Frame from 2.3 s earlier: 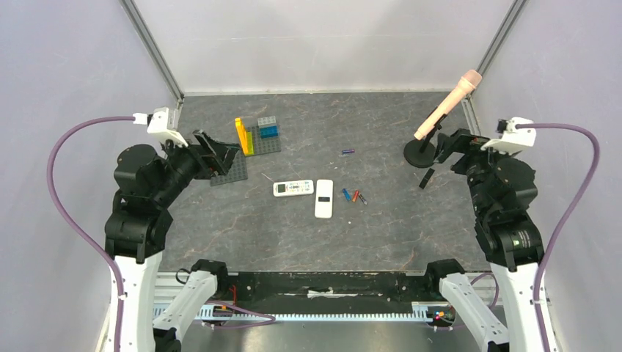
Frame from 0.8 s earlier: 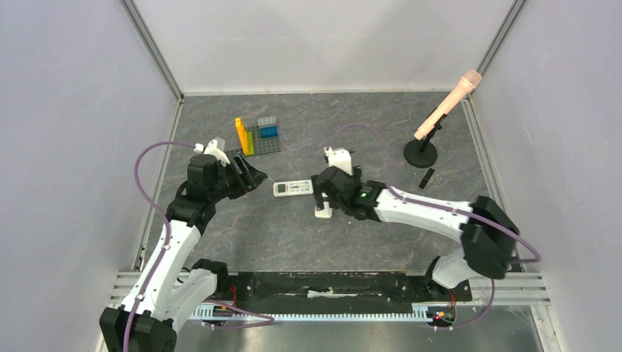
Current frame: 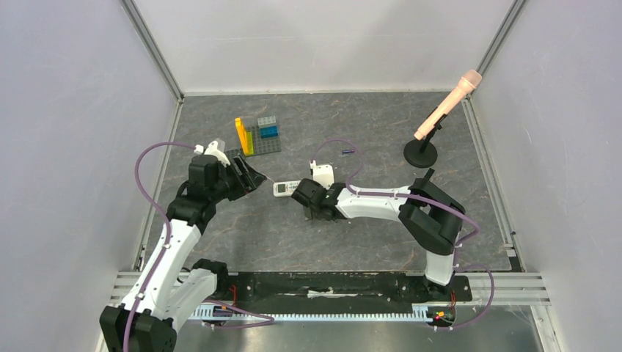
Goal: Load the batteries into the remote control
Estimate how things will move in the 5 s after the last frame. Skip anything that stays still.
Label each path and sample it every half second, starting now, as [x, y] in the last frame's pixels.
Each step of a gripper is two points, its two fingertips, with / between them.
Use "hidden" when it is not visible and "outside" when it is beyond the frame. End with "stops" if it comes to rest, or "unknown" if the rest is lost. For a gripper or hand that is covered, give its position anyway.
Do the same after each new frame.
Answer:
white remote control with black label: hidden hidden [310, 185] [299, 194] [300, 193] [301, 184] [302, 178] [301, 179] [302, 181] [302, 184] [298, 186]
white battery cover: hidden hidden hidden [308, 207] [307, 207] [311, 196] [313, 190] [312, 192] [312, 194] stops
robot's left gripper: [250, 184]/[264, 177] [259, 187]/[271, 181] [281, 186]/[291, 181] [297, 188]/[302, 184] [300, 188]/[302, 187] [299, 175]/[300, 174] [298, 167]/[298, 166] [298, 168]/[298, 167] [298, 170]/[298, 168] [298, 172]/[298, 170] [291, 179]/[290, 178]
robot's right gripper: [314, 211]/[336, 208] [324, 211]/[339, 208] [311, 204]/[324, 196] [305, 213]/[315, 203] [305, 213]/[316, 203] [306, 202]/[325, 198] [307, 191]/[314, 195] [310, 186]/[316, 193] [312, 187]/[313, 189] [313, 189]/[314, 191] [309, 196]/[310, 197]

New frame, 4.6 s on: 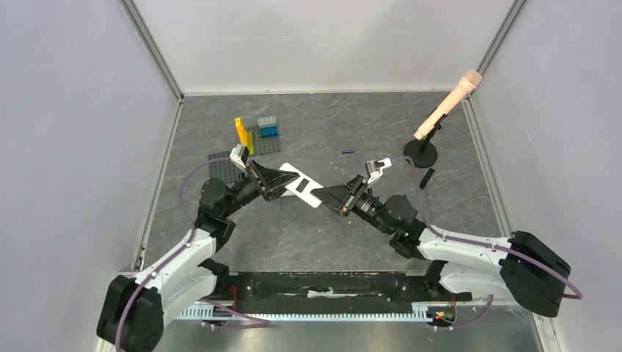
white remote control with black label: [301, 185] [297, 186] [294, 185] [293, 184] [292, 184] [289, 188] [291, 195] [292, 201] [294, 203] [294, 208] [294, 209]
white battery cover: [313, 197] [309, 197] [307, 194] [308, 192] [310, 193] [314, 197] hidden hidden [382, 211] stops
robot's left gripper: [297, 174]/[296, 172] [290, 179]/[290, 178] [289, 176]/[288, 174] [285, 175]/[285, 173] [284, 174]/[284, 173] [283, 179]/[284, 178] [284, 185]/[285, 184] [288, 191]/[290, 191] [290, 194]/[291, 193] [290, 198]/[291, 197] [290, 200]/[292, 199]
robot's right gripper: [313, 190]/[313, 192] [309, 196]/[309, 197] [308, 190]/[309, 192] [308, 194]/[312, 198] [308, 196]/[310, 198] [309, 202]/[310, 203] [339, 185]/[340, 186] [370, 207]/[371, 207] [377, 207]/[396, 215] [363, 190]/[373, 192] [353, 192]/[359, 193]

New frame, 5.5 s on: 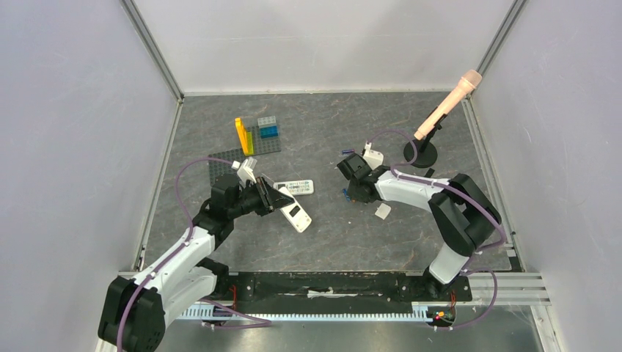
white remote control with black label: [294, 209] [296, 212] [299, 215] [302, 219] [303, 222] stops
red-orange battery: hidden hidden hidden [308, 226] [301, 244] [301, 242] [300, 240] [302, 244] stops
robot's left gripper: [290, 200]/[292, 199] [291, 199]/[293, 198] [300, 197]/[301, 196] [304, 212]/[305, 211] [307, 214]/[308, 213] stops
robot's right gripper: [354, 194]/[359, 196] [355, 192]/[355, 192] [325, 187]/[325, 186] [308, 227]/[308, 227] [304, 246]/[304, 246] [303, 247]/[303, 247] [301, 241]/[301, 241] [303, 246]/[303, 246] [304, 249]/[304, 246] stops

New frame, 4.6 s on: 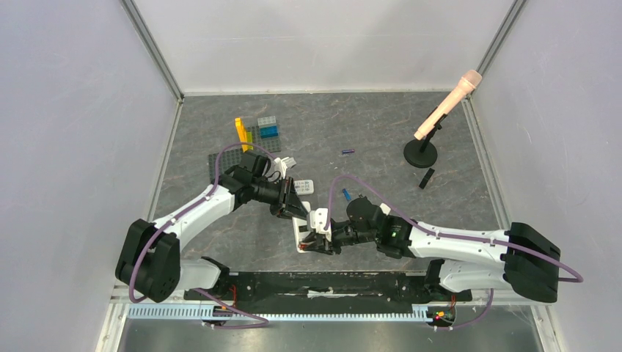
white remote control with black label: [304, 227] [304, 226] [305, 225] [305, 224] [305, 223] [305, 222] [306, 222] [307, 218] [309, 210] stops
robot's left gripper: [308, 218]/[309, 217] [308, 218]/[309, 217] [309, 216]/[310, 215] [309, 216]/[310, 215] [309, 215]/[310, 214] [309, 214]/[311, 214] [310, 214]/[311, 213] [312, 212]/[313, 211] [316, 201]/[316, 200] stops
robot's right gripper: [303, 250]/[303, 243] [305, 259]/[304, 242] [304, 252]/[309, 220] [304, 232]/[322, 217] [301, 242]/[319, 235] [299, 243]/[312, 240] [302, 242]/[310, 240] [303, 240]/[310, 238] [303, 232]/[306, 230] stops

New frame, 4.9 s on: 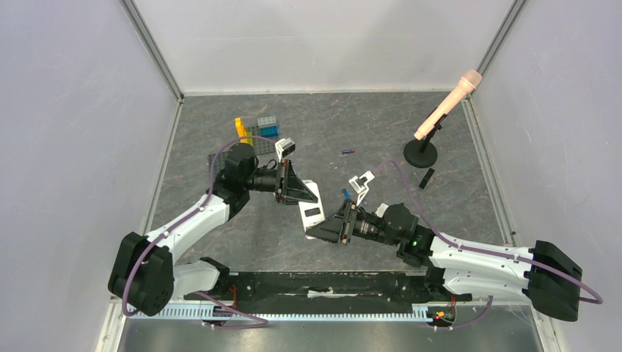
white remote control with black label: [311, 210] [311, 211] [309, 209] [301, 209] [285, 201] [276, 195] [278, 194] [280, 193] [280, 193] [284, 193] [289, 191]
red-orange battery: hidden [313, 233] [314, 231] [310, 229] [302, 212] [296, 203] [297, 201] [298, 201] [298, 200] [301, 202] [307, 201]
blue battery: [347, 194] [347, 194] [347, 194] [347, 194] hidden hidden hidden [347, 194] [337, 185] [329, 189] [330, 200]
robot's left gripper: [317, 201]/[317, 199] [316, 201]/[317, 200] [315, 200]/[316, 199] [302, 196]/[303, 196] [280, 189]/[281, 189] [270, 185]/[271, 184] [273, 184]/[274, 184] [274, 183]/[275, 182] [273, 183]/[274, 182] [276, 183]/[277, 182] [289, 182]/[289, 183]
robot's right gripper: [306, 232]/[309, 229] [308, 230]/[309, 230] [308, 232]/[315, 229] [311, 222]/[318, 216] [319, 192]/[333, 190] [338, 194]/[353, 190] [345, 192]/[352, 190] [345, 194]/[350, 192] [342, 191]/[343, 191] [324, 188]/[324, 187] [338, 214]/[337, 212]

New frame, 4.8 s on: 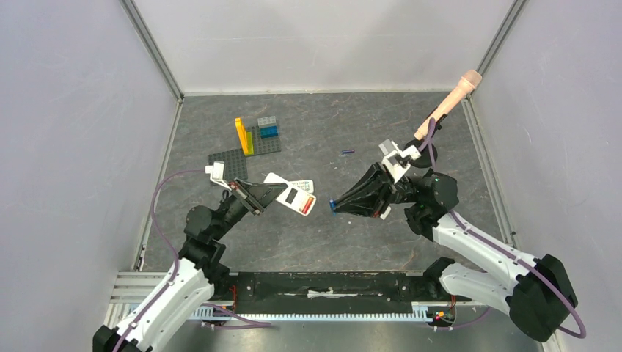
white remote control with black label: [291, 193] [287, 187] [276, 175] [273, 173] [271, 174] [272, 175] [272, 175] [271, 175] [268, 179] stops
red-orange battery: [307, 204] [306, 196] [298, 180] [295, 175] hidden [294, 176] [294, 176] hidden hidden [290, 188] [290, 187]
blue battery: [332, 205] [326, 188] [300, 176] [289, 177] [287, 172] [288, 174] [288, 173] [287, 174] [284, 180] stops
robot's left gripper: [285, 182]/[285, 183] [286, 178]/[286, 178] [270, 165]/[268, 164] [267, 164]/[265, 163] [265, 165]/[263, 164] [265, 166]/[263, 165] [265, 166]/[263, 165] [264, 166]/[262, 165] [261, 169]/[259, 169] stops
robot's right gripper: [332, 206]/[331, 204] [329, 196]/[329, 195] [299, 175]/[300, 174] [288, 177]/[290, 176] [287, 169]/[289, 168] [287, 173]/[289, 173] [286, 173]/[292, 173] [281, 174]/[293, 173] [284, 169]/[307, 168] [285, 169]/[305, 173] [286, 168]/[301, 175]

